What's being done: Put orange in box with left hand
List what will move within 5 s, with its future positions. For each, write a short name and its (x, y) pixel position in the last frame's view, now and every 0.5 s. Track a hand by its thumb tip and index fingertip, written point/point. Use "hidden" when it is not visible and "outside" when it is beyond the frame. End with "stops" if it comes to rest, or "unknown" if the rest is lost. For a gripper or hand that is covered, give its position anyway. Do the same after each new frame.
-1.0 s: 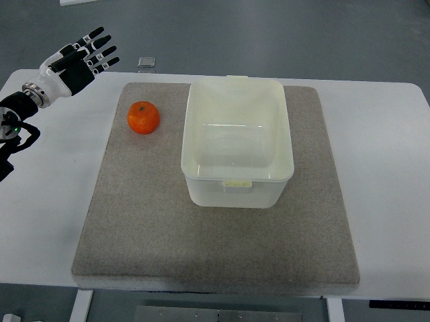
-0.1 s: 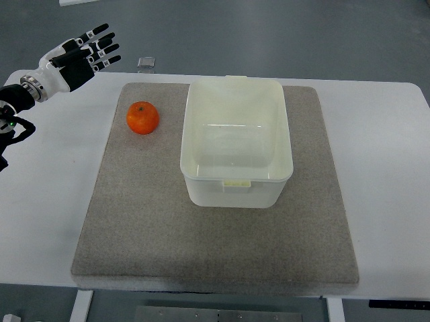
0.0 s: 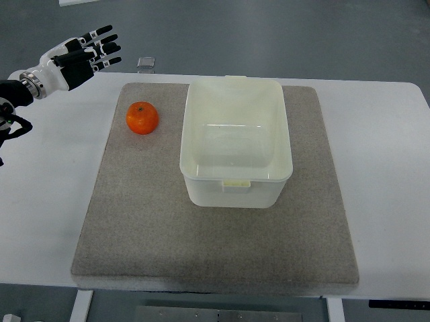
orange: (143, 118) (143, 118) (143, 118) (142, 115) (141, 112) (141, 109) (173, 114) (206, 119) (227, 127) (217, 129) (218, 135)
left robot hand: (120, 48)/(112, 27) (127, 84)/(129, 45) (135, 119)/(148, 72) (138, 121)/(151, 82) (140, 124)/(155, 93) (143, 127)/(159, 103) (172, 134)/(194, 110) (201, 141)/(230, 118) (219, 149)/(252, 127) (216, 148)/(263, 113) (180, 90)/(214, 30)

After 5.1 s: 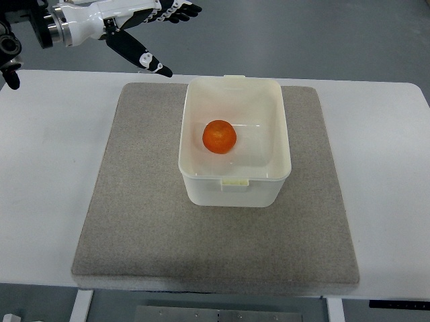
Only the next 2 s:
left robot hand: (171, 74)/(201, 9) (146, 63)/(162, 18) (121, 52)/(122, 26) (114, 50)/(113, 32) (113, 51)/(113, 37)

